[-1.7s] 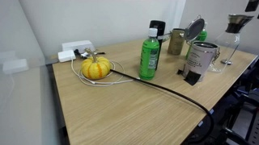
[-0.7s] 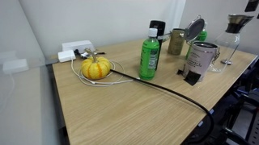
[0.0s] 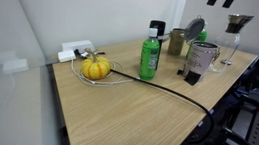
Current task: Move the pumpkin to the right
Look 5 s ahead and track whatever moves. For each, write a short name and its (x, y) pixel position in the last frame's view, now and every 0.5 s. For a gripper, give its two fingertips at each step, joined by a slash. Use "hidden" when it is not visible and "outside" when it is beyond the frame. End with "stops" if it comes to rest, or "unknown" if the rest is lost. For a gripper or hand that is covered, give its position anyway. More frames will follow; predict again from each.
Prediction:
gripper: (224, 7)/(210, 5) (198, 1)/(183, 1) (181, 4)/(165, 4) (180, 4)/(165, 4) (175, 0)/outside (158, 0)/outside (130, 8)/(111, 7) (109, 19)/(89, 19) (108, 19)/(88, 20) (99, 27)/(81, 33) (93, 40)/(79, 49)

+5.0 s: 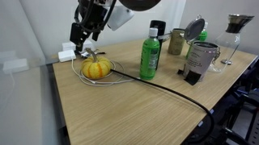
small yellow pumpkin: (96, 67) (96, 67) (96, 67) (96, 67) (96, 65) (98, 51) (100, 38) (103, 29) (105, 29) (107, 30) (110, 26)
gripper: (93, 40)/(79, 49) (97, 44)/(85, 54) (98, 52)/(89, 60) (95, 57)/(92, 59) (95, 56)/(92, 58) (90, 40)/(87, 41) (96, 19)/(93, 20) (104, 22)/(101, 23) (108, 22)/(105, 23) (108, 22)/(105, 23) (109, 21)/(107, 21)

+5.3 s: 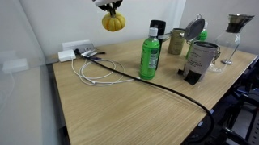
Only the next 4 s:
small yellow pumpkin: (113, 21) (128, 15) (131, 20) (134, 26) (136, 32) (134, 39) (134, 44) (133, 46) (133, 46)
gripper: (114, 13)/(111, 14) (128, 7)/(126, 8) (132, 7)/(129, 8) (132, 12)/(130, 12) (138, 26)/(136, 27) (136, 33)/(134, 33) (135, 39)/(133, 39) (133, 32)/(126, 33) (128, 12)/(113, 14)

